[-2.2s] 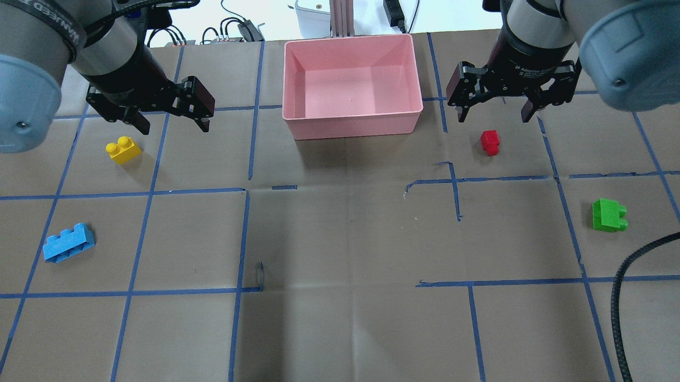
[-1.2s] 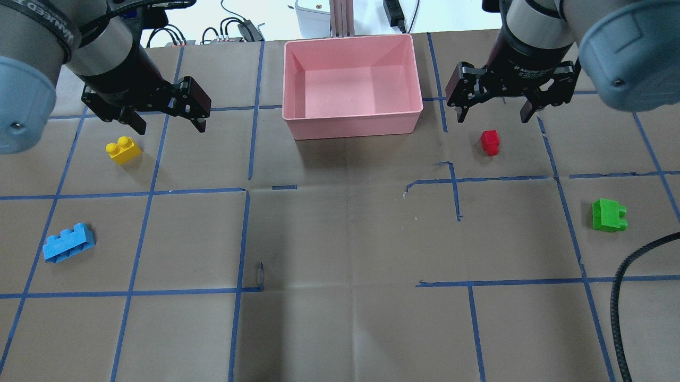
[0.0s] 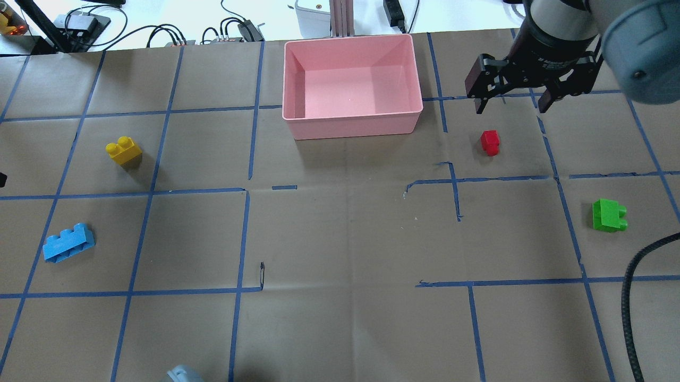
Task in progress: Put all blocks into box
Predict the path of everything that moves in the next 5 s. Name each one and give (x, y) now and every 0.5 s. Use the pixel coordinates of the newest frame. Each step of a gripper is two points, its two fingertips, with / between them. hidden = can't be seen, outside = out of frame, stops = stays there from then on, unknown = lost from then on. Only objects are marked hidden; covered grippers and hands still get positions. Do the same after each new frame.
green block: (609, 215) (609, 215) (609, 215) (609, 215) (609, 215) (609, 215) (609, 215) (610, 216) (619, 209) (630, 163) (573, 86)
robot's left gripper: outside/(7, 184) outside outside (12, 213)/(20, 250) (30, 226)/(38, 261) (51, 227)/(59, 259) (62, 230)/(71, 261) (71, 231)/(78, 263) (76, 230)/(82, 261) (77, 230)/(82, 260) (73, 231)/(77, 253)
robot's right gripper: (482, 109)/(540, 108) (573, 101)/(629, 95) (591, 132)/(645, 128) (612, 176)/(663, 181) (608, 192)/(655, 199) (597, 202)/(641, 209) (596, 212)/(640, 219) (594, 216)/(637, 222) (600, 218)/(628, 222) (627, 176)/(658, 180) (565, 75)/(595, 72)

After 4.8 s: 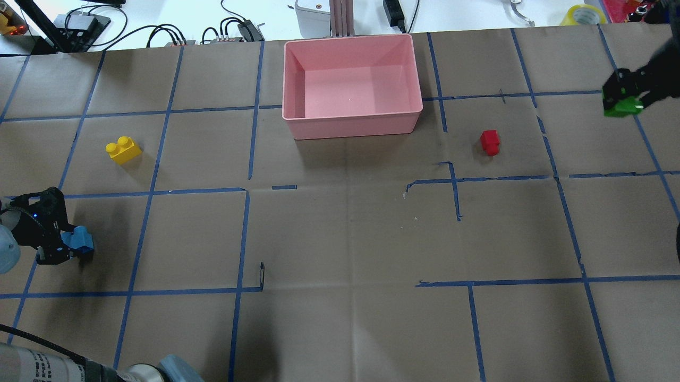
green block: (623, 102) (474, 54) (375, 54) (341, 100) (308, 109) stops
long blue block: (67, 242) (48, 225) (31, 195) (31, 144) (71, 90) (147, 67) (239, 45) (295, 55) (310, 81) (316, 88) (317, 87)
robot's left gripper: (75, 231)/(80, 255) (58, 221)/(64, 242) (28, 184)/(41, 202) (30, 133)/(50, 142) (66, 85)/(92, 86) (138, 62)/(166, 59) (235, 40)/(261, 35) (287, 55)/(311, 52) (298, 73)/(321, 71) (293, 64)/(326, 61) (238, 25)/(280, 19)
robot's right gripper: (604, 107)/(635, 107) (460, 46)/(486, 40) (349, 40)/(372, 36) (327, 48)/(359, 42) (343, 40)/(379, 35) (446, 22)/(485, 12) (482, 52)/(520, 39) (476, 100)/(512, 89) (480, 150)/(515, 142) (481, 153)/(515, 147) (481, 144)/(515, 143)

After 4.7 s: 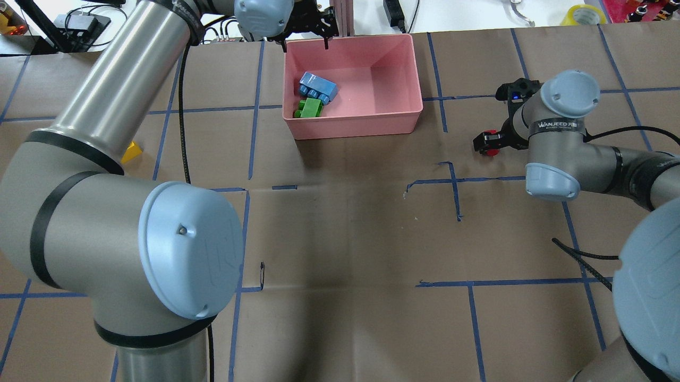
small red block: (490, 142) (490, 142) (490, 142) (491, 140) (492, 136) (475, 85) (433, 51) (363, 52) (349, 59) (355, 79) (361, 98)
yellow block: (123, 151) (123, 151) (123, 151) (123, 151) (123, 151) (123, 151) (123, 151) (123, 151) (118, 144) (102, 124) (87, 104)
robot's left gripper: (282, 49)/(320, 46) (213, 24)/(255, 19) (110, 43)/(153, 44) (52, 68)/(89, 75) (66, 87)/(86, 107) (89, 119)/(102, 143) (99, 128)/(112, 153) (111, 131)/(124, 156) (119, 138)/(129, 158) (118, 143)/(123, 152) (92, 113)/(100, 121)
robot's right gripper: (482, 149)/(516, 146) (480, 144)/(514, 143) (478, 146)/(508, 145) (478, 144)/(502, 144) (485, 136)/(498, 136) (481, 89)/(495, 88) (423, 50)/(439, 49) (349, 57)/(363, 60) (334, 48)/(361, 52) (330, 45)/(368, 48) (364, 22)/(405, 21)

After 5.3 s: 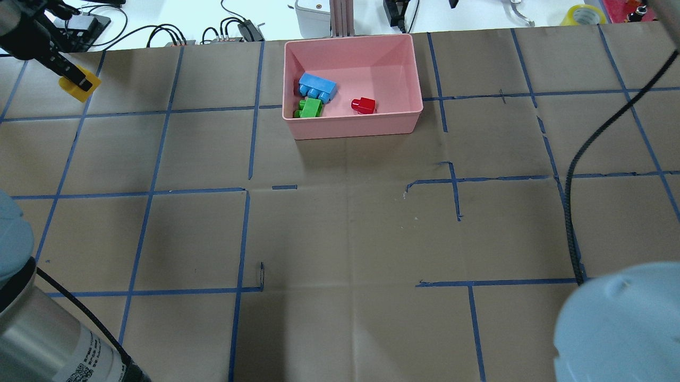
yellow block: (79, 83) (122, 51) (219, 40) (270, 58) (299, 79) (316, 94) stops
robot's left gripper: (79, 83)/(89, 89) (121, 50)/(135, 51) (215, 42)/(230, 40) (289, 64)/(303, 61) (307, 85)/(323, 83) (290, 65)/(324, 62) (225, 46)/(267, 44) (175, 88)/(223, 89) (167, 103)/(218, 107) (170, 106)/(220, 108) (162, 116)/(213, 117)
robot's right gripper: (403, 16)/(450, 9) (432, 97)/(482, 88) (439, 134)/(491, 127) (440, 133)/(494, 127) (440, 127)/(494, 122) (440, 126)/(493, 121) (439, 126)/(493, 121) (439, 125)/(492, 121) stops

